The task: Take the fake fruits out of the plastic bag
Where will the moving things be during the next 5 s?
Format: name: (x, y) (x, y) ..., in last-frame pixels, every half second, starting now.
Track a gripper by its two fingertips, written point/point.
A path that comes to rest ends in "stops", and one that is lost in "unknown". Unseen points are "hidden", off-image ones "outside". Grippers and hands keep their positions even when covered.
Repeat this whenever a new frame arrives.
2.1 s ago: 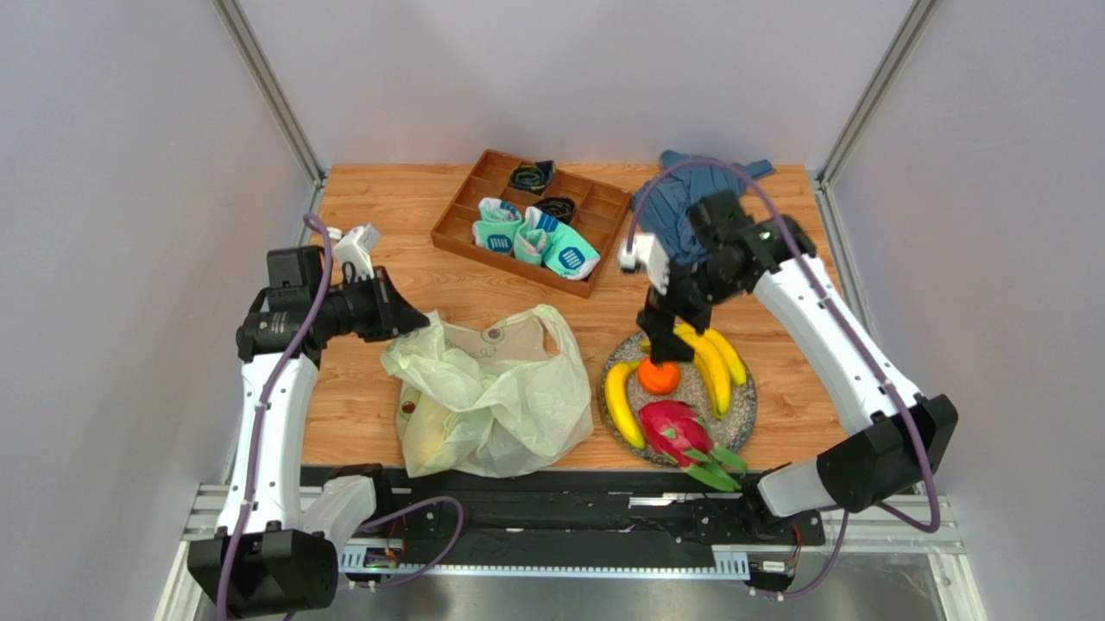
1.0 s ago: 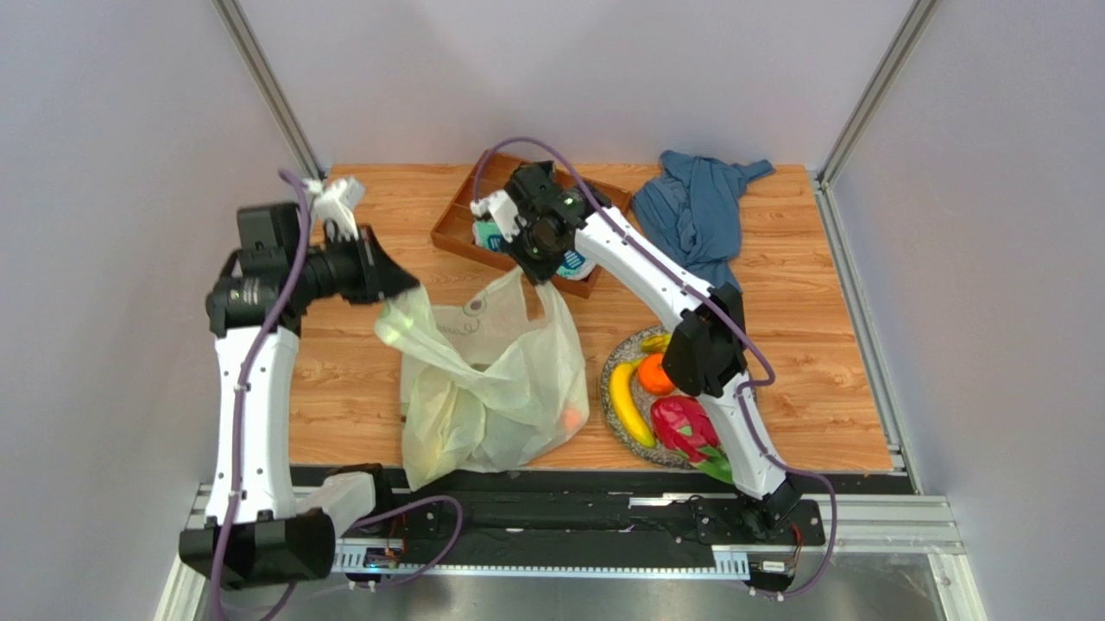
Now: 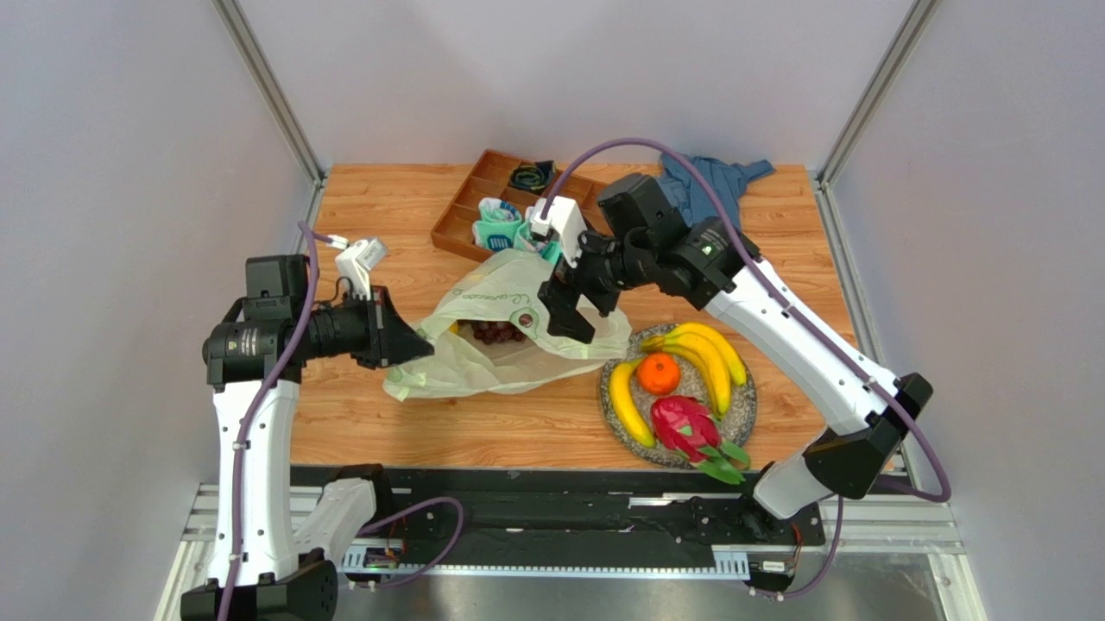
pale green plastic bag: (504, 331) (501, 335) (500, 338) (499, 338) (495, 337) (492, 333) (492, 329) (495, 353) (480, 424) (488, 413) (494, 411)
green and orange mango: hidden (559, 321) hidden hidden hidden hidden hidden hidden (532, 382) stops
yellow bell pepper: (466, 321) (463, 323) hidden hidden hidden hidden hidden hidden (459, 414) hidden hidden
dark red grape bunch: (495, 328) (495, 328) (496, 328) (504, 331) (504, 330) (503, 328) (502, 327) (499, 348) (499, 418) (504, 407) (504, 409)
robot's left gripper: (433, 347)/(433, 347) (433, 328)/(433, 328) (437, 346)/(437, 346) (443, 370)/(443, 370) (445, 373)/(445, 373) (446, 370)/(446, 370) (448, 347)/(448, 347) (438, 362)/(438, 362) (433, 393)/(433, 393) stops
robot's right gripper: (550, 333)/(571, 284) (486, 363)/(486, 359) (533, 356)/(541, 343) (544, 347)/(572, 315) (540, 344)/(565, 316) (549, 330)/(552, 326) (559, 370)/(560, 368) (515, 339)/(517, 334) (508, 388)/(516, 364) (506, 350)/(518, 321) (532, 391)/(541, 357)

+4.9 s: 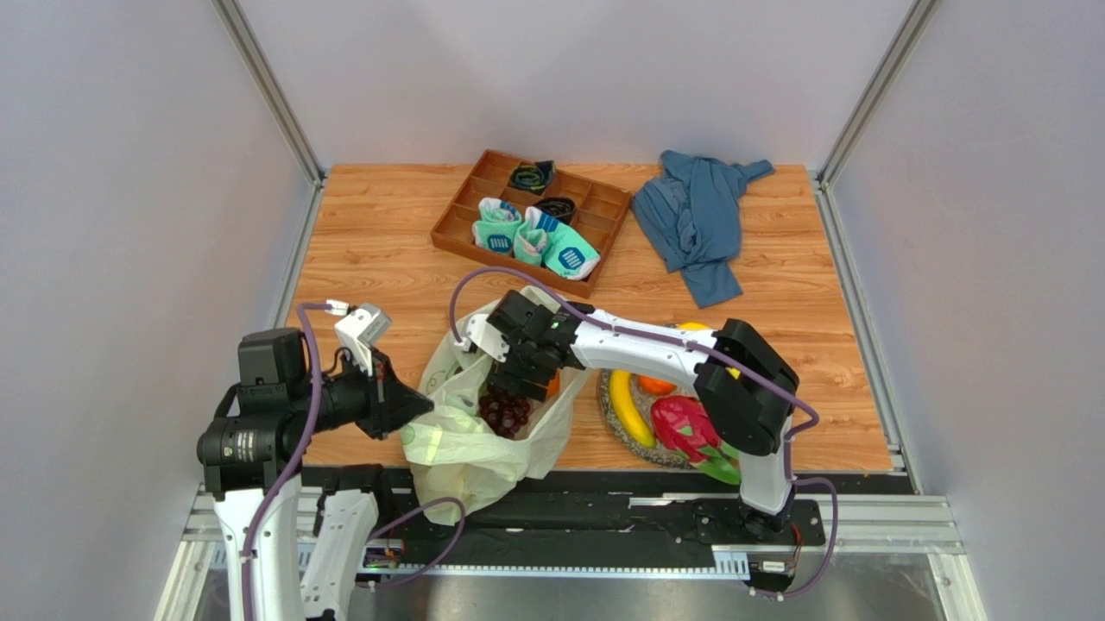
pale green plastic bag: (494, 411) (492, 414) (488, 385) (483, 360) (480, 355) (479, 355) (476, 358) (474, 361) (468, 367) (465, 369) (469, 328)
green and orange mango: (533, 378) (527, 362) (551, 332) (659, 352) (747, 354) (760, 390) (749, 407) (741, 414) stops
yellow bell pepper: hidden hidden hidden (477, 345) (471, 344) (470, 343) (468, 343) (468, 343) (468, 345) (468, 344) (468, 323)
dark red grape bunch: (504, 409) (504, 407) (501, 388) (502, 387) (497, 390) (494, 390) (489, 391) (486, 392) (484, 392) (476, 390) hidden
small green fruit: hidden hidden (473, 360) (501, 345) (505, 342) (503, 342) (501, 342) (501, 342) (501, 342) (501, 338) (495, 304)
robot's left gripper: (433, 401)/(433, 401) (435, 386)/(435, 386) (424, 287)/(424, 287) (421, 246)/(421, 246) (422, 259)/(422, 259) (423, 261)/(423, 261) (422, 265)/(422, 265) (424, 268)/(424, 268) (430, 302)/(430, 302) (430, 308)/(430, 308) (411, 246)/(411, 246)
robot's right gripper: (530, 391)/(540, 356) (527, 374)/(533, 350) (551, 333)/(557, 308) (672, 344)/(688, 326) (716, 363)/(735, 346) (752, 392)/(777, 392) (741, 406)/(767, 408) (735, 387)/(772, 391) (588, 311)/(615, 272) (517, 346)/(545, 316) (509, 253)/(509, 253)

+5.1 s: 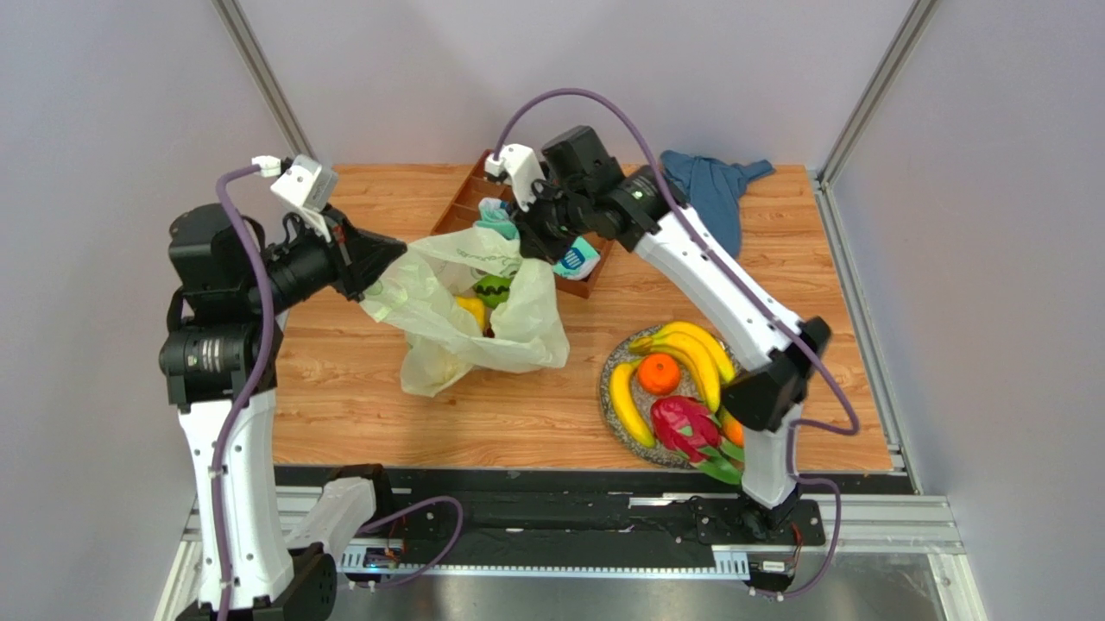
pale green plastic bag: (471, 310) (499, 346) (492, 353) (490, 363) (490, 373) (482, 376) (476, 376) (472, 372) (471, 368) (480, 374) (485, 370)
yellow bell pepper: (468, 314) hidden hidden (464, 317) hidden hidden hidden (442, 366) (439, 366) (439, 366) hidden
dark red grape bunch: hidden (527, 345) (517, 342) (507, 352) (498, 372) hidden hidden (475, 369) hidden (478, 371) (504, 371)
robot's left gripper: (404, 242)/(404, 242) (444, 362)/(444, 362) (437, 295)/(437, 295) (434, 311)/(434, 311) (445, 358)/(445, 358) (397, 364)/(397, 364) (410, 374)/(410, 374) (414, 376)/(414, 376) (417, 375)/(417, 375) (418, 352)/(418, 352) (422, 358)/(422, 358)
robot's right gripper: (524, 254)/(524, 254) (585, 350)/(602, 324) (499, 358)/(500, 342) (550, 375)/(557, 358) (505, 363)/(523, 321) (464, 407)/(480, 364) (448, 372)/(473, 329) (430, 369)/(457, 328) (437, 344)/(440, 337) (466, 362)/(470, 349) (463, 401)/(467, 383)

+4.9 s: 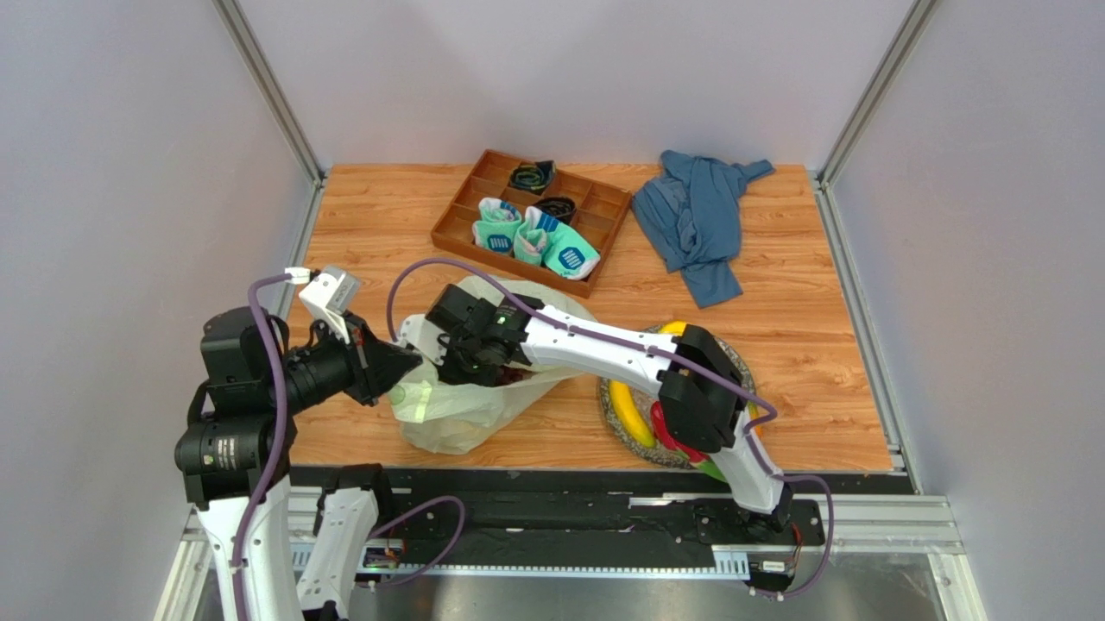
pale green plastic bag: (485, 367) (483, 378) (482, 379) (485, 379) (484, 372) (483, 368) (485, 367) (485, 369) (485, 371) (455, 305) (485, 349)
yellow lemon: hidden hidden hidden (489, 369) (504, 332) (634, 343) (689, 369) stops
dark red grape bunch: (504, 371) hidden hidden hidden (494, 369) (494, 368) (494, 367) (492, 371) (490, 373) (499, 310) (511, 326)
robot's left gripper: (421, 354)/(421, 354) (419, 367)/(419, 367) (417, 365)/(417, 365) (417, 352)/(417, 352) (420, 328)/(420, 328) (417, 319)/(417, 319) (417, 322)/(417, 322) (418, 328)/(418, 328) (422, 338)/(422, 338) (389, 216)/(389, 216) (434, 376)/(434, 376)
robot's right gripper: (468, 392)/(471, 379) (478, 454)/(481, 411) (483, 440)/(487, 403) (481, 399)/(486, 372) (506, 355)/(508, 327) (646, 367)/(660, 344) (684, 392)/(706, 373) (634, 320)/(665, 288) (524, 360)/(540, 315) (504, 254)/(504, 254) (561, 383)/(580, 344)

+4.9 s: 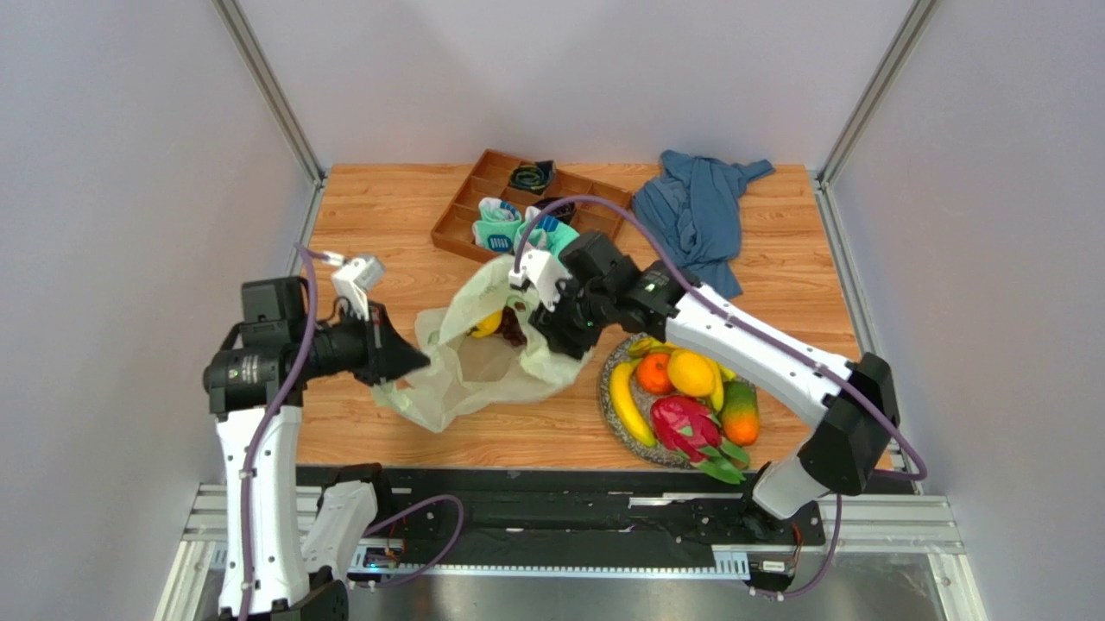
pale green plastic bag: (483, 347) (494, 359) (494, 367) (489, 366) (489, 366) (489, 362) (487, 361) (476, 361) (471, 362) stops
yellow bell pepper: (483, 319) (480, 324) (481, 326) (463, 348) (463, 350) (459, 345) (459, 347) (440, 355) (439, 353) stops
dark red grape bunch: (511, 326) hidden hidden hidden hidden hidden hidden hidden hidden (483, 338) hidden
robot's left gripper: (429, 359)/(429, 359) (430, 351)/(430, 351) (429, 340)/(429, 340) (438, 379)/(438, 379) (440, 379)/(440, 379) (437, 365)/(437, 365) (438, 366)/(438, 366) (445, 372)/(445, 372) (441, 375)/(441, 375) (418, 350)/(418, 350) (418, 344)/(418, 344)
robot's right gripper: (552, 349)/(562, 328) (495, 342)/(509, 300) (472, 360)/(491, 345) (450, 347)/(493, 334) (452, 351)/(488, 337) (434, 367)/(462, 359) (436, 371)/(478, 361) (424, 368)/(467, 349) (447, 369)/(457, 362) (483, 334)/(488, 329) (436, 366)/(442, 358)

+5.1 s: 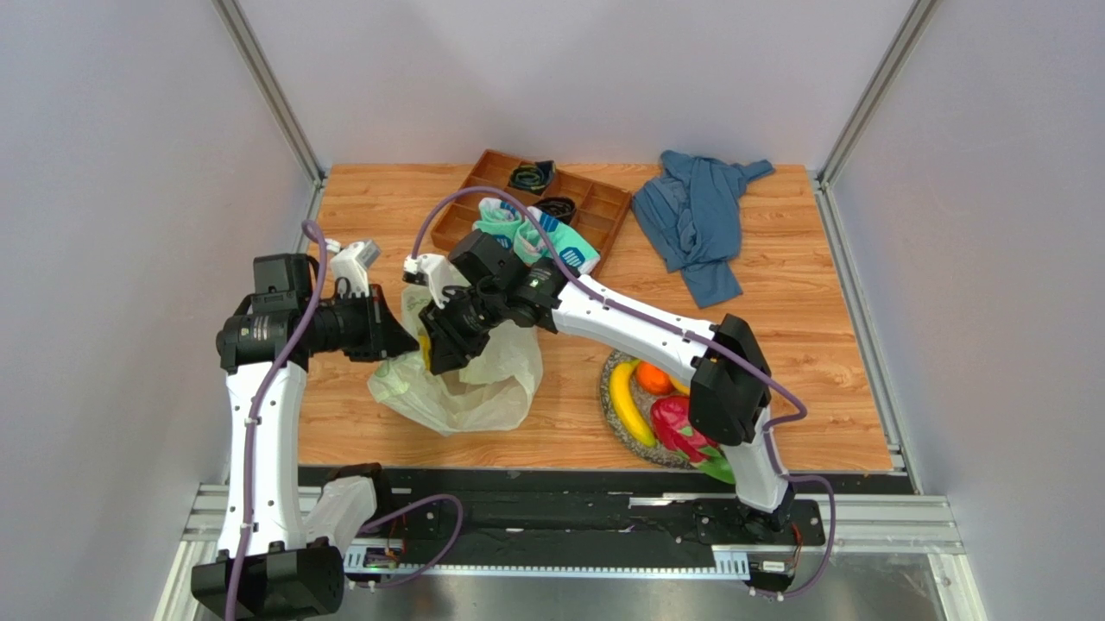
pale green plastic bag: (463, 357) (466, 352) (461, 350) (449, 359) (446, 352) (478, 329) (473, 331) (470, 336) (468, 341) (454, 345) (463, 338)
robot's left gripper: (418, 344)/(418, 344) (422, 341)/(422, 341) (434, 353)/(434, 353) (436, 363)/(436, 363) (429, 350)/(429, 350) (424, 309)/(424, 309) (433, 331)/(433, 331) stops
robot's right gripper: (434, 370)/(440, 361) (423, 379)/(442, 365) (402, 366)/(440, 346) (405, 371)/(418, 363) (457, 353)/(459, 352) (539, 272)/(539, 272) (533, 299)/(544, 284) (453, 373)/(472, 351) (424, 397)/(454, 378) (408, 402)/(422, 397) (467, 350)/(468, 349)

